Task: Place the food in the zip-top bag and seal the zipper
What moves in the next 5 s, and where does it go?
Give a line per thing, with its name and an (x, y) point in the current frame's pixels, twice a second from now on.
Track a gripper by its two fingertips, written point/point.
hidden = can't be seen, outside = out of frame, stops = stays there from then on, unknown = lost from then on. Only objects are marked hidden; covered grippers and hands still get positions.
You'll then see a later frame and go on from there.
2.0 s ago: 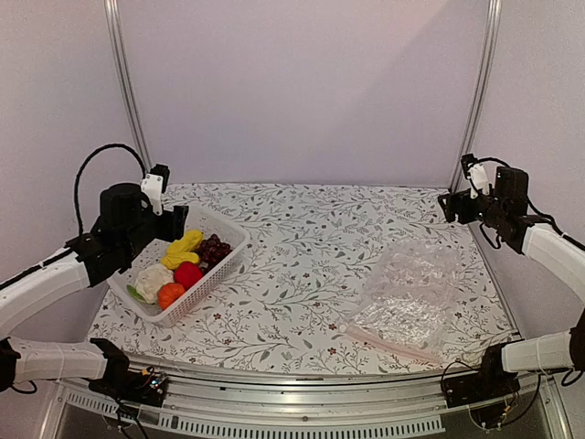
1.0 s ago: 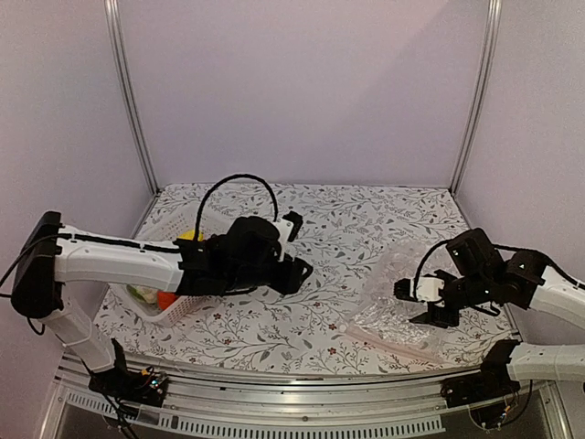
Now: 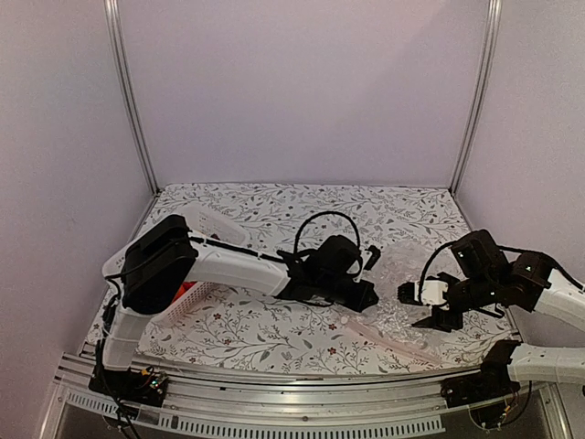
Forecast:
clear zip-top bag: (405, 298) (393, 269) (387, 257) (387, 256) (386, 255) (385, 253) (368, 230) (359, 224) (364, 223) (384, 206) (384, 203)
robot's left gripper: (376, 302)/(378, 302) (369, 266)/(369, 266) (371, 249)/(371, 249) (371, 247)/(371, 247) (368, 244)/(368, 244) (365, 237)/(369, 234) (314, 218)/(336, 207) (337, 239)/(356, 228) (340, 247)/(351, 238) (346, 222)/(377, 220) (250, 251)/(279, 260)
robot's right gripper: (414, 325)/(414, 300) (408, 304)/(409, 279) (408, 297)/(410, 272) (407, 287)/(409, 268) (403, 279)/(406, 259) (399, 263)/(400, 262) (387, 227)/(387, 227) (375, 220)/(375, 220) (387, 205)/(387, 205) (404, 193)/(404, 193) (407, 193)/(407, 193)

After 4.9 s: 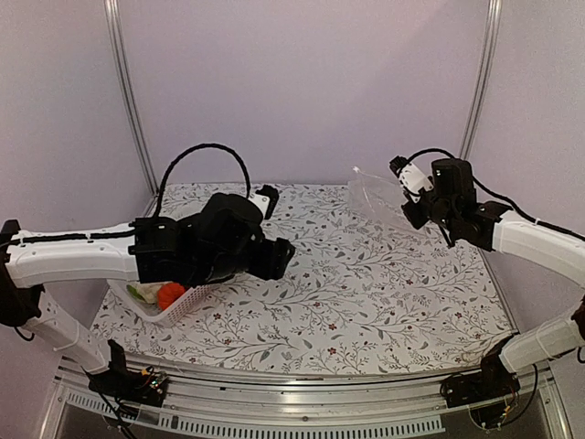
clear zip-top bag: (385, 203) (381, 203) (384, 208) (384, 208) (385, 209) (386, 212) (387, 216) (388, 220) (386, 219) (379, 217) (380, 215)
white plastic basket: (179, 263) (179, 263) (176, 263) (204, 266) (245, 260) (255, 258) stops
red bell pepper: hidden hidden hidden (235, 274) (269, 268) (279, 266) (279, 266) (279, 266) (294, 256) (336, 227) (372, 224)
small orange pumpkin: (171, 296) (171, 296) (171, 296) (221, 298) (270, 292) (281, 290) stops
yellow banana-like squash: hidden hidden hidden (211, 266) (244, 260) (254, 259) stops
yellow banana-like squash: hidden hidden hidden (204, 252) (232, 246) (240, 244) (240, 244) (240, 244) (240, 244) (240, 244) hidden
white cauliflower: (153, 284) (153, 284) (150, 284) (191, 290) (233, 286) (243, 284) stops
bunch of dark red grapes: hidden (212, 252) hidden hidden hidden (278, 241) stops
robot's left gripper: (265, 242)/(295, 251) (190, 274)/(216, 281) (199, 285)/(207, 289) (246, 278)/(250, 278) (303, 258)/(326, 258) (264, 219)/(295, 231) (263, 247)/(286, 261) (268, 257)/(288, 273) (267, 252)/(284, 264) (291, 208)/(313, 217) (355, 225)/(376, 228)
robot's right gripper: (407, 193)/(407, 193) (409, 190)/(409, 190) (408, 197)/(408, 197) (408, 197)/(408, 197) (410, 199)/(410, 199) (413, 201)/(413, 201) (411, 208)/(411, 208) (410, 214)/(410, 214) (410, 209)/(410, 209) (401, 204)/(401, 204) (392, 207)/(392, 207)

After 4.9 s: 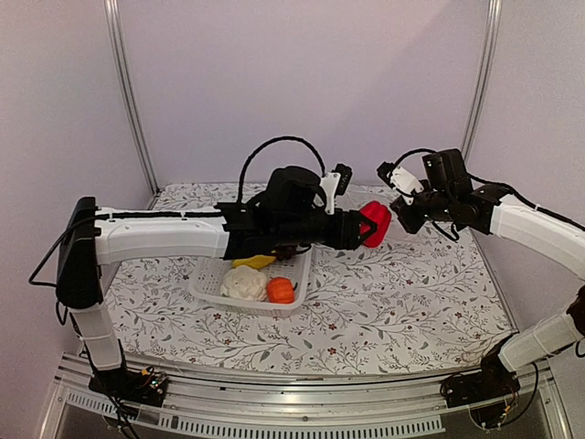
clear zip-top bag: (379, 216) (381, 213) (385, 212) (394, 210) (398, 210) (393, 216) (390, 221) stops
red bell pepper: (372, 224) (369, 221) (371, 219) (385, 228) (396, 234) (397, 230) (394, 230) (392, 231) (388, 235) (384, 242) (384, 242)
small orange pumpkin: (281, 291) (281, 291) (281, 291) (281, 291) (281, 291) (282, 290) (289, 287) (285, 264) (345, 217) (383, 215) (393, 232)
robot's left gripper: (354, 224)/(374, 228) (353, 225)/(373, 221) (354, 214)/(376, 201) (351, 180)/(383, 169) (302, 208)/(337, 214) (263, 283)/(291, 287) (271, 291)/(295, 291) (276, 276)/(292, 277) (326, 215)/(341, 217) (384, 223)/(397, 224) (366, 204)/(404, 203)
robot's right gripper: (393, 207)/(393, 207) (394, 204)/(394, 204) (388, 210)/(388, 210) (402, 193)/(402, 193) (427, 176)/(427, 176) (404, 209)/(404, 209) (402, 210)/(402, 210) (404, 211)/(404, 211) (402, 210)/(402, 210) (400, 203)/(400, 203) (400, 199)/(400, 199)

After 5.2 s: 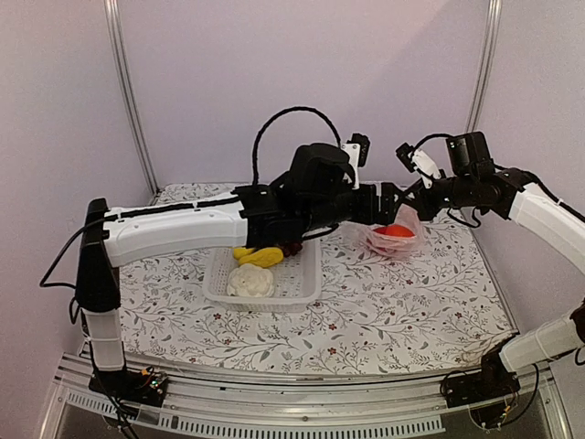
clear zip-top bag: (388, 223) (392, 224) (395, 226) (393, 229) (392, 230) (392, 231) (391, 231) (391, 232) (392, 235) (395, 241) (397, 251)
red bell pepper: (384, 241) (393, 236) (404, 231) (400, 232) (397, 232) (396, 233) (396, 233) (395, 234) (390, 240) (386, 247) (384, 261)
small orange pumpkin: (396, 237) (402, 239) (407, 240) (401, 243) (399, 244) (399, 244) (399, 245) (398, 246) (395, 251) (392, 259) (388, 269)
yellow banana-like squash: (261, 258) (261, 258) (261, 258) (261, 258) (261, 258) (262, 254) (263, 247) (277, 232) (323, 213) (373, 205) (398, 220)
robot's left gripper: (364, 194)/(405, 198) (275, 203)/(321, 214) (236, 260)/(274, 271) (233, 264)/(271, 275) (254, 236)/(282, 245) (258, 247)/(277, 260) (261, 254)/(271, 262) (272, 220)/(283, 229) (300, 181)/(315, 190) (369, 197)/(381, 213) (403, 218)/(412, 236)
robot's right gripper: (400, 198)/(400, 198) (432, 158)/(432, 158) (412, 187)/(412, 187) (398, 214)/(398, 214) (399, 213)/(399, 213) (399, 213)/(399, 213) (399, 214)/(399, 214) (400, 210)/(400, 210) (401, 208)/(401, 208) (403, 216)/(403, 216) (405, 213)/(405, 213)

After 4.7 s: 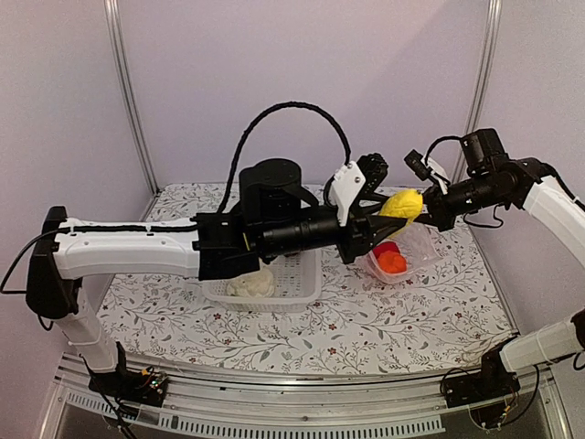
clear zip-top bag: (398, 247) (397, 255) (397, 254) (413, 215) (422, 208) (418, 224) (414, 227) (412, 231) stops
red bell pepper: (386, 252) (382, 268) (388, 273) (412, 227) (438, 214) (437, 232) (431, 234) (429, 237) stops
small orange pumpkin: (392, 263) (385, 274) (389, 280) (416, 237) (430, 222) (425, 239) (422, 242) (420, 245) stops
yellow banana-like squash: (396, 212) (399, 226) (375, 262) (394, 233) (417, 217) (411, 232) (406, 235) stops
robot's left gripper: (393, 205)/(404, 222) (399, 220)/(409, 237) (384, 194)/(411, 226) (354, 204)/(384, 231) (292, 262)/(319, 278) (243, 250)/(273, 256) (229, 245)/(257, 247) (242, 239)/(267, 241) (237, 242)/(261, 246) (240, 247)/(261, 250) (239, 242)/(254, 245)
robot's right gripper: (404, 216)/(404, 216) (406, 213)/(406, 213) (406, 212)/(406, 212) (439, 153)/(439, 153) (420, 204)/(420, 204) (418, 204)/(418, 204) (413, 206)/(413, 206) (411, 217)/(411, 217) stops

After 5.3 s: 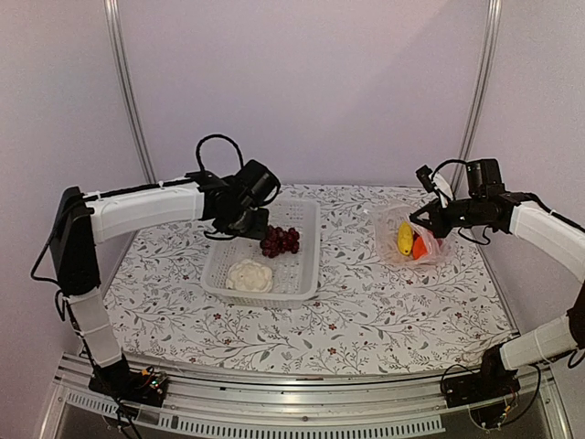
clear zip-top bag: (411, 235) (409, 237) (409, 237) (409, 237) (409, 237) (409, 237) (409, 238) (406, 247) (401, 263) (402, 252) (402, 239)
red bell pepper: (429, 240) (428, 242) (428, 242) (428, 242) (428, 242) (428, 242) (426, 242) (415, 248) (398, 262) (395, 261) (392, 259)
small orange pumpkin: (420, 248) (420, 250) (420, 250) (420, 250) (420, 250) (420, 250) (421, 250) (415, 259) (403, 278) (400, 279) (397, 278)
yellow banana-like squash: (405, 238) (404, 240) (404, 240) (404, 240) (404, 240) (404, 240) (404, 239) (395, 248) (378, 271) (373, 270) (368, 268)
yellow banana-like squash: hidden (257, 248) (252, 238) (248, 237) (249, 238) (253, 231) (269, 213) (321, 214) (391, 230) (398, 250) (398, 269)
bunch of dark red grapes: (280, 241) (277, 251) (279, 258) stops
robot's left gripper: (244, 228)/(259, 230) (249, 264)/(266, 267) (250, 251)/(273, 253) (249, 230)/(271, 234) (244, 225)/(264, 227) (246, 235)/(262, 236) (260, 190)/(278, 191) (325, 201)/(342, 212) (398, 213)/(408, 237) (405, 213)/(422, 251) (366, 181)/(394, 214)
robot's right gripper: (411, 218)/(411, 218) (409, 224)/(409, 224) (408, 225)/(408, 225) (408, 225)/(408, 225) (408, 225)/(408, 225) (408, 225)/(408, 225) (408, 224)/(408, 224) (406, 227)/(406, 227) (408, 240)/(408, 240) (406, 228)/(406, 228) (419, 194)/(419, 194)

